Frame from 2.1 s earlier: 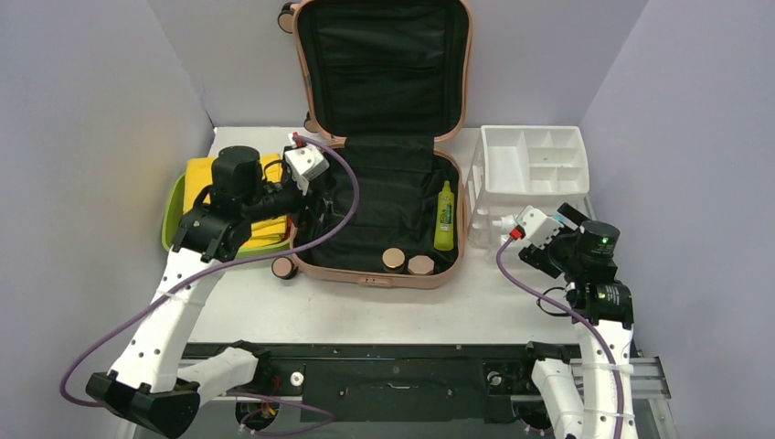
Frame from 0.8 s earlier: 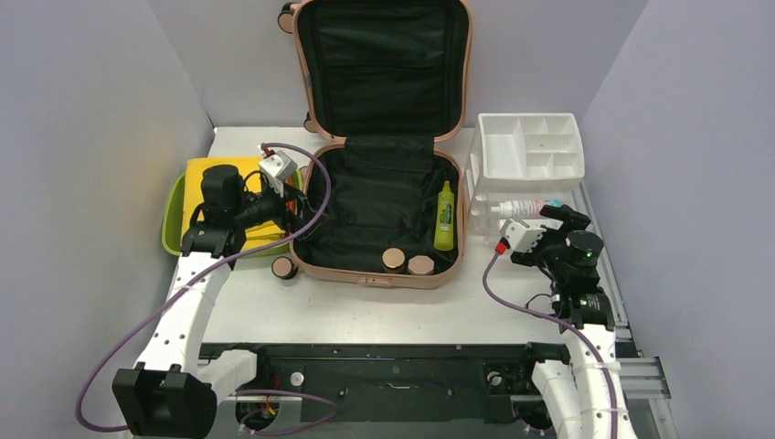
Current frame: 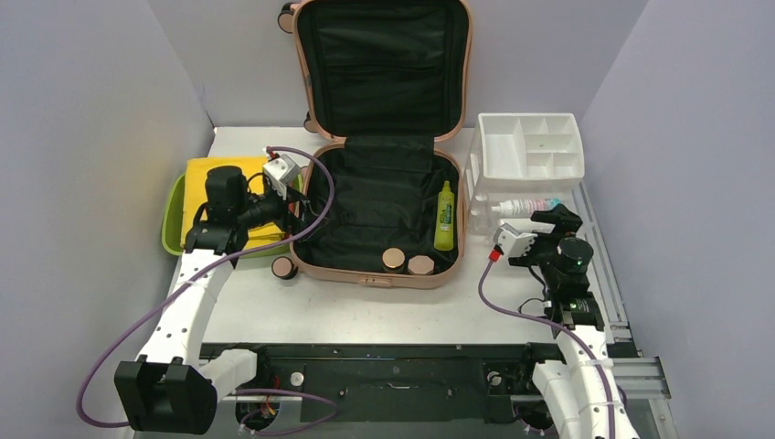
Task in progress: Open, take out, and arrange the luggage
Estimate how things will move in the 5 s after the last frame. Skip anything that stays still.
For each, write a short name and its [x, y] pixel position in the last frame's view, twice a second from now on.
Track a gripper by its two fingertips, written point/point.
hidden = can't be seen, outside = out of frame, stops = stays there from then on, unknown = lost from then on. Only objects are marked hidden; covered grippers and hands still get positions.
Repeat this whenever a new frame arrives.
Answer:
white drawer organizer: [526, 175] [525, 166] [524, 158] stops
white bottle with teal label: [527, 207] [521, 192] [518, 183] hidden hidden hidden hidden hidden hidden hidden hidden
robot's left gripper: [304, 195]/[328, 218] [304, 200]/[327, 223] [304, 200]/[327, 224] [305, 203]/[327, 227] [307, 203]/[328, 228] [313, 201]/[333, 229] [313, 198]/[333, 226] [313, 198]/[333, 226] [339, 209]/[355, 241] [380, 216]/[383, 248] [382, 235]/[377, 265]
robot's right gripper: [540, 234]/[558, 204] [537, 218]/[560, 189] [530, 196]/[550, 168] [532, 173]/[548, 143] [535, 180]/[548, 148] [551, 189]/[570, 154] [545, 177]/[570, 147] [544, 162]/[574, 136] [542, 189]/[571, 155] [532, 199]/[547, 163] [530, 212]/[529, 179]

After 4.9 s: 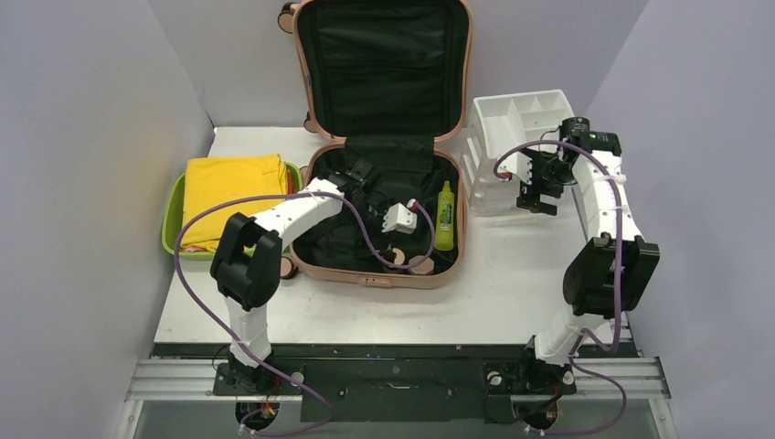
round jar with tan lid: [394, 260] [394, 260] [394, 260] [396, 259] [396, 258] [396, 259] [398, 258] [397, 258] [398, 259] [400, 259] [398, 235]
robot's left gripper: [382, 234]/[378, 265] [383, 242]/[377, 270] [389, 241]/[379, 268] [391, 234]/[384, 262] [403, 239]/[393, 267] [399, 234]/[392, 262] [401, 232]/[393, 260] [404, 241]/[389, 269] [406, 250]/[390, 275] [406, 258]/[398, 273] [401, 230]/[396, 246]
robot's right gripper: [531, 211]/[531, 177] [527, 213]/[524, 189] [524, 206]/[523, 193] [523, 215]/[522, 208] [525, 211]/[523, 189] [516, 209]/[513, 198] [517, 218]/[516, 212] [520, 226]/[516, 210] [519, 226]/[516, 210] [524, 226]/[522, 210] [527, 225]/[525, 214]

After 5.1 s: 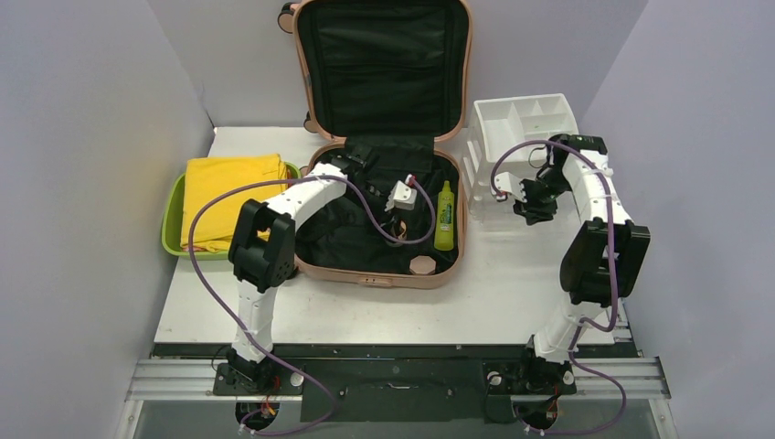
round jar with tan lid: [397, 229] [401, 220] [413, 204] [440, 188] [479, 191] [496, 200] [508, 209] [518, 208] [512, 201] stops
robot's left gripper: [402, 225]/[397, 241] [404, 212]/[401, 228] [410, 200]/[409, 216] [443, 173]/[445, 189] [498, 181]/[498, 199] [506, 186]/[508, 203] [514, 191]/[516, 217] [506, 181]/[511, 214] [456, 116]/[470, 151] [393, 171]/[387, 205] [364, 243]/[341, 268]
robot's right gripper: [527, 224]/[525, 215] [532, 225]/[531, 222] [537, 232]/[533, 215] [543, 203]/[550, 178] [562, 184]/[585, 171] [572, 175]/[599, 165] [567, 182]/[594, 173] [580, 165]/[608, 161] [589, 147]/[616, 146] [575, 148]/[600, 143] [546, 182]/[567, 169]

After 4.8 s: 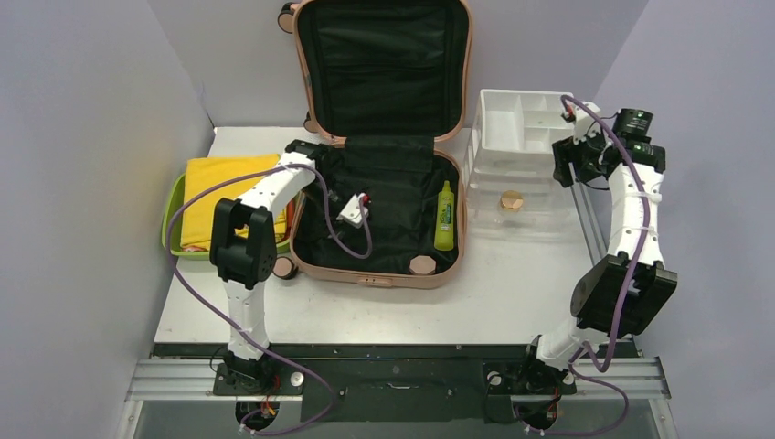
pink octagonal jar: [423, 266] [424, 267] [427, 276] [430, 274] [431, 273] [431, 273] [431, 273] [431, 273] [431, 268] [430, 257] [430, 246]
robot's left gripper: [372, 221]/[351, 250] [375, 261]/[349, 282] [395, 269]/[387, 277] [413, 244]/[410, 248] [419, 233]/[398, 262] [424, 256]/[401, 284] [380, 229]/[362, 259] [352, 231]/[335, 263] [344, 217]/[335, 251] [342, 211]/[335, 245] [340, 205]/[333, 240]
robot's right gripper: [554, 175]/[576, 165] [542, 180]/[563, 167] [541, 175]/[561, 164] [540, 175]/[561, 164] [540, 174]/[561, 163] [519, 188]/[533, 173] [436, 219]/[444, 196] [423, 258]/[432, 235] [426, 284]/[436, 261] [422, 286]/[429, 271] [423, 264]/[429, 246]

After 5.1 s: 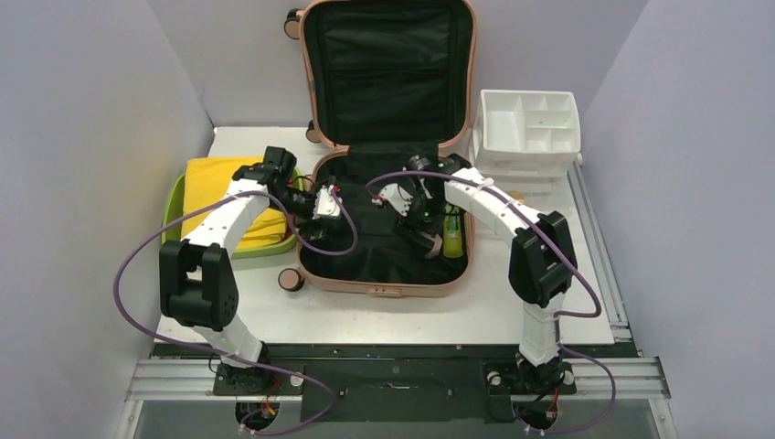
pink octagonal jar: [430, 245] [455, 198] [510, 185] [545, 189] [548, 194] [545, 201] [544, 204] [544, 204] [544, 204] hidden hidden
robot's left gripper: [339, 204]/[333, 239] [344, 204]/[341, 239] [352, 201]/[349, 235] [353, 199]/[351, 234] [354, 198]/[352, 233] [348, 195]/[352, 228] [322, 189]/[338, 219] [277, 221]/[304, 245] [288, 218]/[316, 239] [283, 222]/[312, 240] [280, 222]/[310, 239]
robot's right gripper: [421, 254]/[427, 235] [444, 203]/[454, 185] [501, 186]/[516, 169] [534, 201]/[553, 187] [534, 198]/[554, 184] [532, 204]/[552, 191] [534, 207]/[562, 191] [539, 213]/[568, 188] [522, 236]/[538, 205] [524, 214]/[541, 189] [519, 205]/[540, 180]

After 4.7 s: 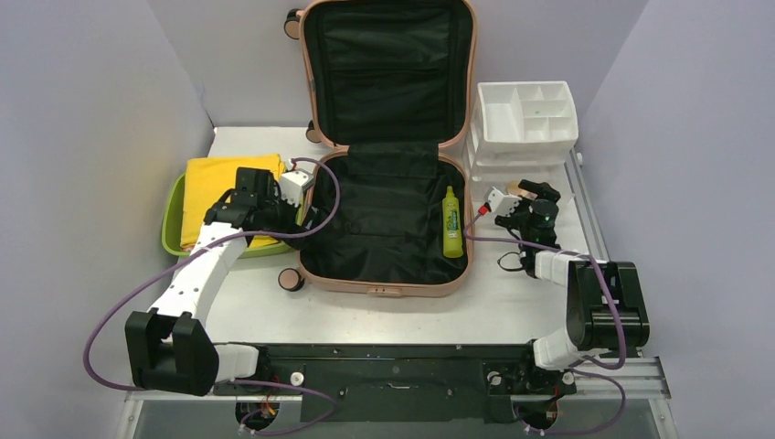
white drawer organizer: [522, 154] [522, 152] [522, 152] [521, 149] [519, 142] [519, 138] [520, 127] [521, 118] stops
round jar with tan lid: [517, 189] [513, 189] [513, 188] [512, 185] [512, 176] [511, 170] hidden hidden hidden hidden hidden
robot's right gripper: [526, 207]/[544, 183] [522, 198]/[553, 178] [518, 226]/[526, 223] [518, 209]/[525, 207] [513, 194]/[521, 193] [508, 189]/[516, 192] [504, 167]/[511, 171] [506, 146]/[514, 151] [504, 143]/[511, 149] [505, 103]/[540, 92] [513, 96]/[543, 93]

